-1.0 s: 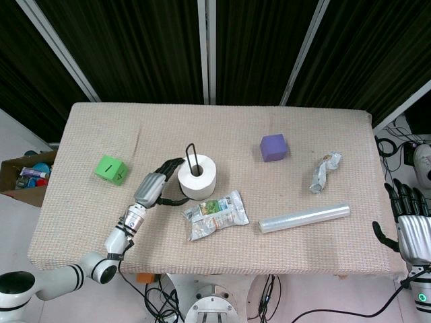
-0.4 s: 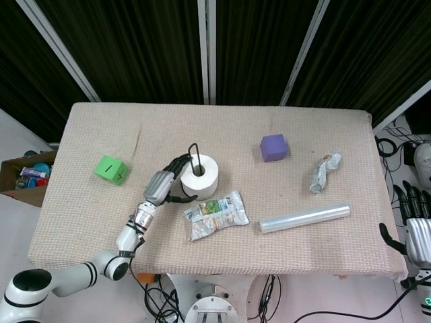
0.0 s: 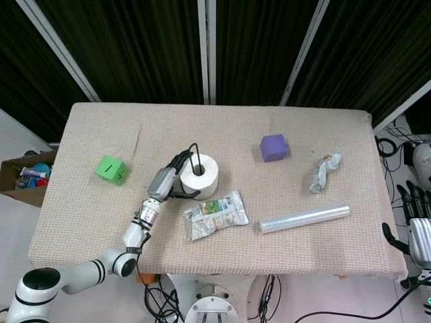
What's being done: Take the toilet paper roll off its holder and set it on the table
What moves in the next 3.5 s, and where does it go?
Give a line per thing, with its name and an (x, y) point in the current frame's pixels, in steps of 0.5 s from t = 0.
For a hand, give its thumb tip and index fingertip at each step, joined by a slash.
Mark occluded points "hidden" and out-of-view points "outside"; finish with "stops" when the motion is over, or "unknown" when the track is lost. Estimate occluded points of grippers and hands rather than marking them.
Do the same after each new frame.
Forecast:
white toilet paper roll: (199, 177) (201, 177) (201, 168) (195, 138) (153, 127) (151, 181) (153, 186) (152, 186)
left robot hand: (200, 192)/(193, 153) (201, 193)/(198, 154) (201, 184)/(195, 143) (198, 161)/(186, 110) (159, 154)/(141, 99) (153, 199)/(145, 159) (155, 204)/(143, 160) (123, 214)/(114, 171)

